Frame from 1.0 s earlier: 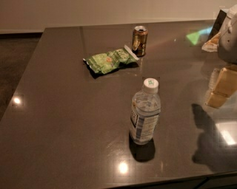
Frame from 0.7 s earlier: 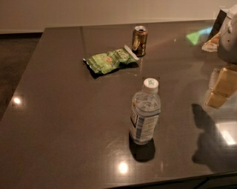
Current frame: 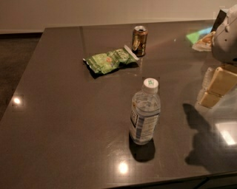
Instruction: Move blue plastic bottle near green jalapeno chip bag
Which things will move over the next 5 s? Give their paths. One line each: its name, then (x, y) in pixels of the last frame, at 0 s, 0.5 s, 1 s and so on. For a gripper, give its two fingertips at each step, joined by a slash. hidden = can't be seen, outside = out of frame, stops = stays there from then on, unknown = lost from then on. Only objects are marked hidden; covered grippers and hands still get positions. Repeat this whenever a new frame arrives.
clear plastic water bottle: (145, 113) (145, 113) (145, 113) (145, 113) (145, 113) (143, 105) (141, 97) (136, 84) (131, 73) (131, 68) (131, 63)
robot gripper: (193, 48)/(199, 109) (176, 53)/(189, 115) (161, 60)/(177, 124) (149, 67)/(165, 129) (143, 76)/(156, 129) (144, 77)/(152, 116) (145, 79)/(148, 103) (140, 68)/(140, 88) (135, 62)/(133, 76) (134, 59)/(130, 70) (133, 54)/(128, 64)

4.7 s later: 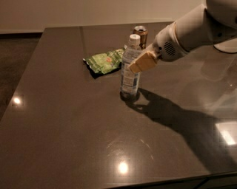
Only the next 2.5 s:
clear plastic water bottle: (131, 67) (131, 61) (129, 56) (127, 53) (126, 53) (127, 56)
robot gripper: (134, 58)/(129, 69) (133, 52)/(128, 62) (132, 48)/(126, 57) (130, 45)/(124, 54) (128, 45)/(122, 54) (133, 42)/(118, 58)

